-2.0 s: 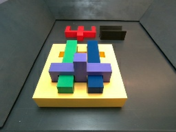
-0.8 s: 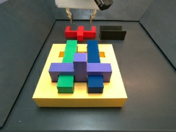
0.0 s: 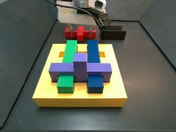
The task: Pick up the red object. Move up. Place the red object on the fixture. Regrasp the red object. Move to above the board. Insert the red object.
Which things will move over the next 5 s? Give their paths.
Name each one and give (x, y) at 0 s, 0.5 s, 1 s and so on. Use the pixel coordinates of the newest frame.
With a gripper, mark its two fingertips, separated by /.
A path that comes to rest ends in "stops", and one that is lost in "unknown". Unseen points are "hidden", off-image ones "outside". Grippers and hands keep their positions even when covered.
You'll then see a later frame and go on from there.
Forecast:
red three-pronged block: (80, 33) (80, 33) (80, 33) (80, 32) (80, 31) (81, 29) (80, 23) (85, 20) (95, 19) (105, 16) (112, 13)
robot gripper: (72, 37)/(90, 38) (72, 37)/(90, 39) (74, 37)/(87, 38) (76, 37)/(85, 38) (77, 36)/(85, 36) (77, 34)/(85, 34) (76, 27)/(85, 28) (81, 25)/(89, 25) (91, 23)/(100, 22) (101, 17)/(110, 17) (109, 13)/(118, 12)

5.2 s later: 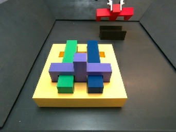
red three-pronged block: (115, 13) (115, 25) (116, 26) (116, 27) stops
robot gripper: (111, 11)/(121, 11) (114, 23)/(122, 23) (113, 21)/(125, 21) (111, 19)/(129, 19) (111, 15)/(131, 16) (115, 11)/(134, 12) (117, 11)/(137, 11) (116, 14)/(135, 13) (112, 20)/(131, 20) (109, 26)/(127, 25) (108, 28)/(125, 28)

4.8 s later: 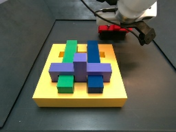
red three-pronged block: (115, 28) (115, 28) (114, 28) (116, 28) (116, 28) (118, 22) hidden hidden hidden hidden (89, 1)
robot gripper: (108, 28)/(126, 28) (108, 28)/(124, 27) (112, 27)/(120, 27) (113, 27)/(122, 26) (113, 26)/(122, 26) (115, 21)/(124, 20) outside outside outside outside outside

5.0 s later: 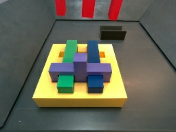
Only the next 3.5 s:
red three-pronged block: (89, 1) (87, 20) (81, 30) (80, 34) (81, 39) (81, 41) stops
robot gripper: outside (81, 12)/(95, 13) (75, 25)/(89, 25) (73, 29)/(87, 29) (74, 34)/(88, 34) (75, 37)/(88, 37) stops

